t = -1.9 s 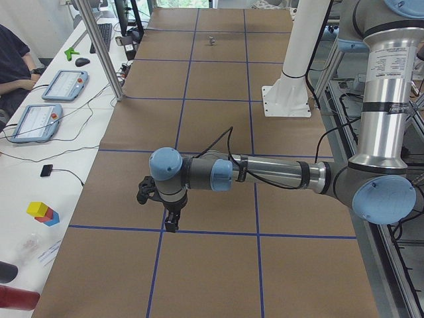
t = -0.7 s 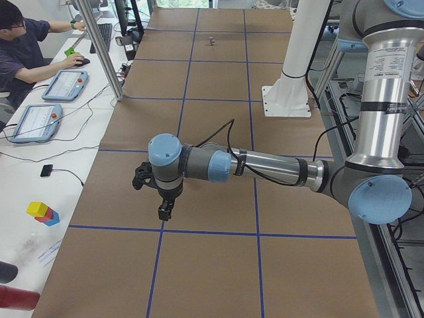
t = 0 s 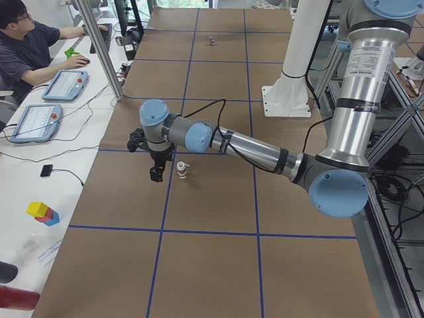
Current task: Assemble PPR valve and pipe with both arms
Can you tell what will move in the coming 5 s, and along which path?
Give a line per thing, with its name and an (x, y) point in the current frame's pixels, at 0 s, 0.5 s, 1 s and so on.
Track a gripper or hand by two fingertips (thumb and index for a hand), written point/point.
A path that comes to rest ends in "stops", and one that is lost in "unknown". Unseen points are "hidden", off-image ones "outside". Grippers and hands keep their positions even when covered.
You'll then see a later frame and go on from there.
white PPR valve: (182, 170) (182, 170) (182, 170) (182, 170) (182, 170) (182, 170) (183, 170) (183, 170) (185, 154) (189, 124) (192, 96)
hand on the left: (84, 57)/(90, 60) (84, 57)/(90, 60) (84, 57)/(90, 60) (84, 57)/(90, 60) (84, 57)/(90, 60) (83, 56)/(89, 59) (82, 55)/(88, 57) (80, 54)/(86, 55) (70, 46)/(74, 47) (52, 34)/(53, 34) (36, 23)/(34, 21)
hand on the right: (101, 29)/(109, 28) (100, 29)/(108, 28) (100, 29)/(108, 28) (100, 29)/(108, 28) (96, 33)/(102, 33) (87, 40)/(92, 41) (76, 46)/(80, 49) (65, 53)/(68, 57) (59, 57)/(61, 61) (58, 58)/(60, 62) (56, 58)/(58, 63)
robot's left gripper: (161, 180)/(170, 161) (173, 163)/(179, 146) (178, 166)/(183, 150) (178, 171)/(183, 156) (177, 176)/(182, 161) (177, 177)/(182, 163) (179, 175)/(183, 164) (180, 174)/(183, 166) (186, 165)/(189, 157) (191, 129)/(191, 122) (192, 95)/(192, 90)

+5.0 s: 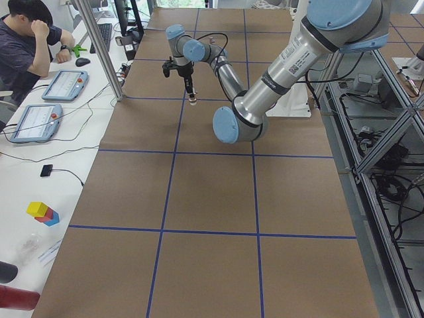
white PPR valve: (192, 97) (192, 90) (192, 87) (192, 89) (193, 91) stops
hand on the left: (36, 23)/(34, 21) (45, 24)/(45, 21) (53, 26)/(55, 23) (61, 28)/(65, 27) (58, 27)/(63, 26) (46, 25)/(50, 23) (32, 23)/(32, 21) (17, 21)/(15, 20) (12, 22)/(8, 21) (11, 22)/(6, 23) (10, 23)/(5, 24)
hand on the right: (56, 58)/(58, 63) (56, 59)/(58, 63) (57, 55)/(59, 58) (61, 44)/(62, 41) (60, 41)/(60, 42) (59, 41)/(58, 46) (58, 41)/(56, 46) (58, 42)/(55, 46) (58, 42)/(55, 46) (56, 44)/(53, 48) (54, 47)/(51, 51)
robot's left gripper: (192, 97)/(192, 92) (191, 84)/(191, 80) (192, 88)/(192, 84) (192, 90)/(192, 86) (192, 91)/(192, 86) (193, 93)/(193, 89) (193, 94)/(193, 88) (192, 93)/(193, 84) (186, 90)/(188, 80) (185, 101)/(187, 90) (185, 110)/(188, 98)
robot's right gripper: (207, 8)/(207, 3) (205, 8)/(206, 3) (205, 8)/(205, 3) (205, 8)/(205, 3) (205, 8)/(205, 3) (205, 8)/(205, 3) (205, 8)/(205, 3) (205, 8)/(205, 3) (204, 8)/(204, 3) (202, 17)/(203, 11) (203, 26)/(204, 21)

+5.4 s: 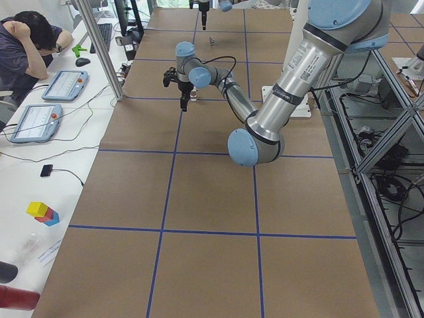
small metal pipe fitting: (212, 40) (212, 40) (212, 40) (212, 40) (212, 40) (212, 40) (212, 40) (212, 40) (211, 40) (209, 38) (199, 34)
hand on the left: (9, 24)/(4, 25) (12, 24)/(7, 24) (15, 23)/(11, 24) (26, 27)/(25, 28) (62, 41)/(66, 44) (62, 47)/(67, 47) stops
hand on the right: (52, 49)/(49, 53) (52, 53)/(50, 58) (51, 57)/(50, 62) (52, 60)/(52, 65) (57, 56)/(58, 62) (57, 50)/(57, 56) stops
robot's right gripper: (204, 30)/(205, 25) (207, 34)/(208, 28) (211, 37)/(211, 31) (211, 41)/(211, 35) (211, 42)/(212, 36) (211, 43)/(212, 38) (211, 43)/(212, 39) (211, 43)/(212, 40) (211, 43)/(212, 41) (210, 39)/(210, 37) (200, 32)/(200, 30)

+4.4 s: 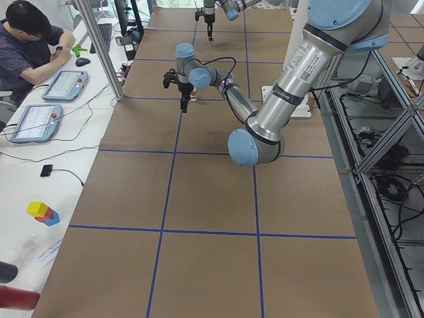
small metal pipe fitting: (211, 39) (201, 35) (191, 31) (190, 35) (189, 40) (189, 47) (188, 52) (187, 56) (187, 61) (189, 65) (191, 70)
robot's left gripper: (185, 112)/(188, 101) (184, 113)/(188, 101) (182, 121)/(187, 109) (176, 137)/(181, 124) (170, 157)/(178, 144) (169, 159)/(177, 145) (169, 162)/(177, 149) (169, 166)/(177, 152) stops
robot's right gripper: (210, 40)/(211, 39) (202, 32)/(202, 31) (191, 32)/(192, 30) (189, 35)/(189, 34) (189, 42)/(189, 40) (189, 49)/(189, 47) (186, 54)/(187, 52) (185, 58)/(186, 56) (186, 63)/(187, 60) (187, 68)/(188, 65) (191, 72)/(191, 69)

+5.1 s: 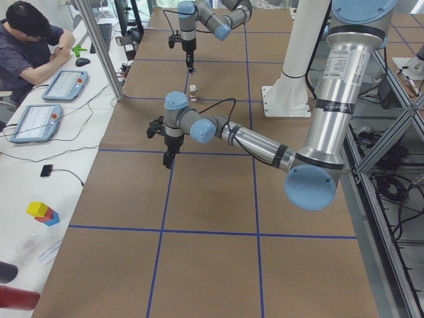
small metal pipe fitting: (191, 71) (192, 75) (192, 78) (192, 79) (192, 80) (192, 81) stops
robot's right gripper: (191, 72)/(192, 70) (192, 77)/(192, 74) (192, 80)/(193, 77) (193, 82)/(193, 79) (192, 82)/(193, 79) (192, 83)/(192, 80) (192, 83)/(192, 80) (192, 83)/(192, 80) stops

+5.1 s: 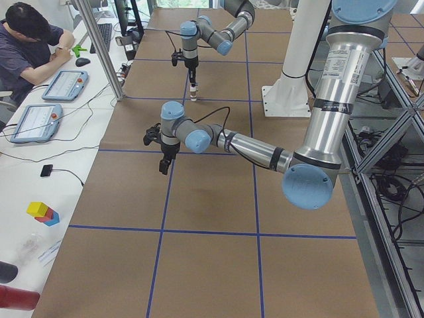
robot's left gripper: (165, 174)/(173, 160) (165, 174)/(173, 160) (165, 174)/(173, 160) (165, 174)/(173, 160) (165, 173)/(173, 159) (166, 173)/(174, 158) (175, 181)/(184, 164) (178, 206)/(188, 187) (182, 218)/(190, 197) (183, 230)/(190, 207) (183, 230)/(190, 207)
robot's right gripper: (194, 86)/(194, 83) (194, 86)/(194, 83) (193, 87)/(193, 83) (193, 88)/(193, 79) (189, 76)/(191, 68) (193, 49)/(194, 41) (194, 26)/(192, 19) (199, 12)/(197, 5) (204, 12)/(204, 6) stops

